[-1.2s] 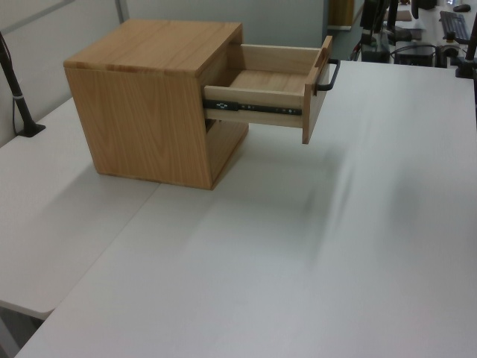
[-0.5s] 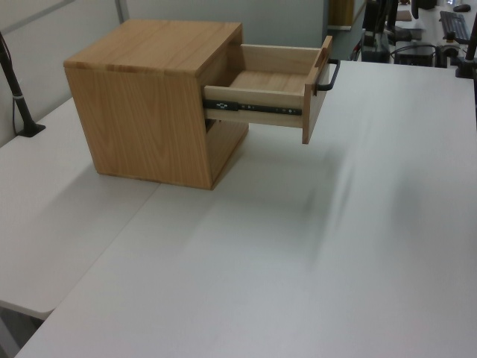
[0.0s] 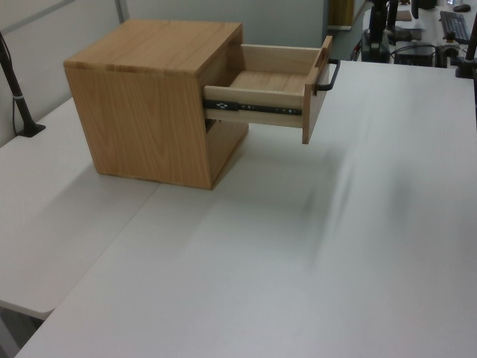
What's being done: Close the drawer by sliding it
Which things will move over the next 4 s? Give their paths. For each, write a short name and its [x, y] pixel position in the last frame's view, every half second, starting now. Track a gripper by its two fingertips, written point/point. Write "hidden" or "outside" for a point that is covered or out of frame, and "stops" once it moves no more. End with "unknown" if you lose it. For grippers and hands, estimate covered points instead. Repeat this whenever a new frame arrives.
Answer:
wooden drawer with black handle: [267, 87] [264, 87] [246, 85] [210, 81] [185, 79] [177, 78] stops
gripper: [376, 42]/[373, 56] [356, 80]/[355, 87] [319, 84]/[319, 84] [274, 73]/[274, 73] [249, 70]/[249, 70] [243, 69]/[243, 69] [283, 58]/[280, 58] [364, 39]/[348, 44] [365, 42]/[347, 55]

